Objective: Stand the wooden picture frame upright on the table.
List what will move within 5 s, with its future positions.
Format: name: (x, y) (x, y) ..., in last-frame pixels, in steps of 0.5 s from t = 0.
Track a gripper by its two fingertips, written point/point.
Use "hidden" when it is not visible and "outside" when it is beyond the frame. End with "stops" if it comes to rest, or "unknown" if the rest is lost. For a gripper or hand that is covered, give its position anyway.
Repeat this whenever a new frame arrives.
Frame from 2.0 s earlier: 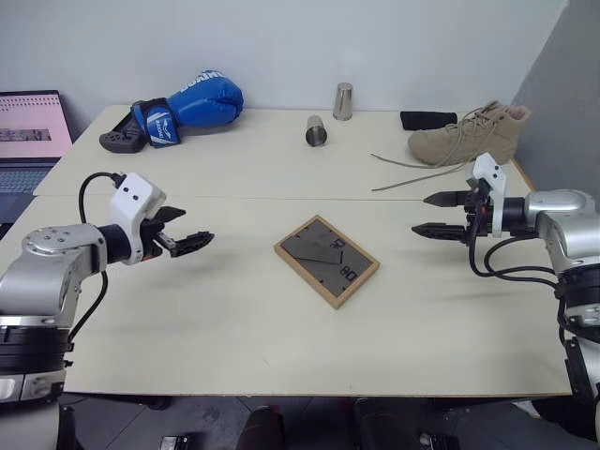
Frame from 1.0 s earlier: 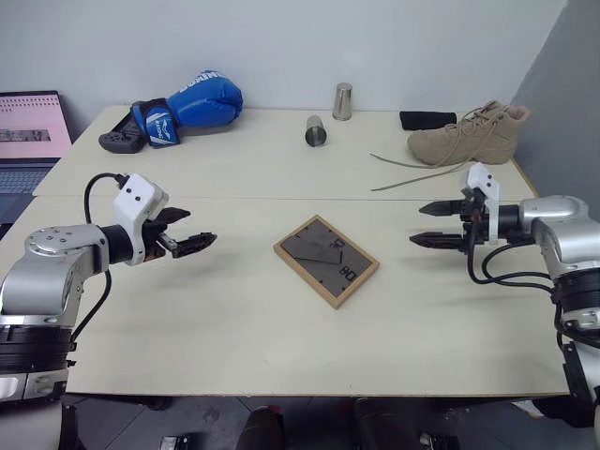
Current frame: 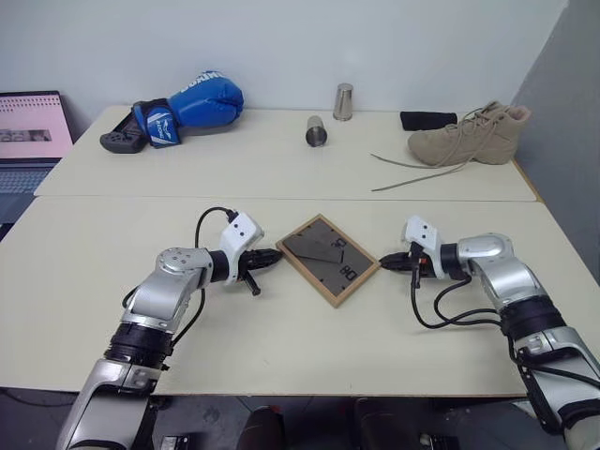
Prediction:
wooden picture frame: (327, 259) (326, 262) (326, 263) (326, 263) (326, 263) (325, 263) (316, 262) (307, 260) (312, 208) (309, 193) (306, 193)
left gripper: (280, 252)/(282, 255) (291, 244)/(293, 247) (257, 240)/(259, 243) (274, 270)/(277, 270) (284, 271)/(287, 270) (288, 279)/(301, 271) (298, 283)/(307, 276) (308, 286)/(313, 281) (306, 238)/(310, 237) (305, 226)/(309, 226) (305, 225)/(308, 226)
right gripper: (380, 260)/(379, 262) (364, 272)/(363, 275) (381, 265)/(380, 268) (372, 254)/(372, 256) (374, 258)/(373, 261) (359, 264)/(358, 266) (350, 265)/(349, 268) (341, 266)/(340, 269) (364, 233)/(361, 242) (348, 196)/(340, 215) (314, 175)/(300, 204)

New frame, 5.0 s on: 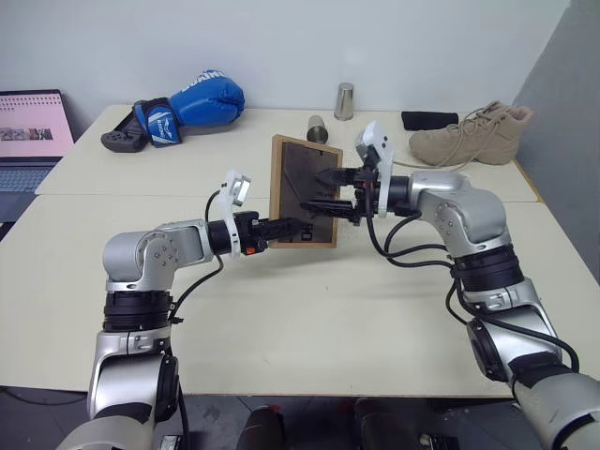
wooden picture frame: (306, 193) (302, 192) (306, 196) (308, 204) (308, 218) (330, 226) (331, 223) (338, 221) (349, 205) (340, 203) (324, 221)
left gripper: (305, 225)/(308, 226) (297, 224)/(301, 225) (301, 227)/(304, 228) (300, 232)/(304, 231) (300, 243)/(304, 239) (321, 249)/(325, 246) (323, 247)/(327, 243) (302, 248)/(308, 240) (263, 234)/(278, 240) (250, 223)/(277, 249) (247, 225)/(274, 251)
right gripper: (314, 175)/(300, 204) (322, 182)/(308, 216) (335, 192)/(321, 223) (360, 200)/(349, 232) (388, 191)/(381, 233) (350, 188)/(353, 230) (345, 199)/(347, 217) (350, 206)/(351, 214) (356, 204)/(354, 211) (340, 219)/(336, 224) (329, 235)/(325, 240)

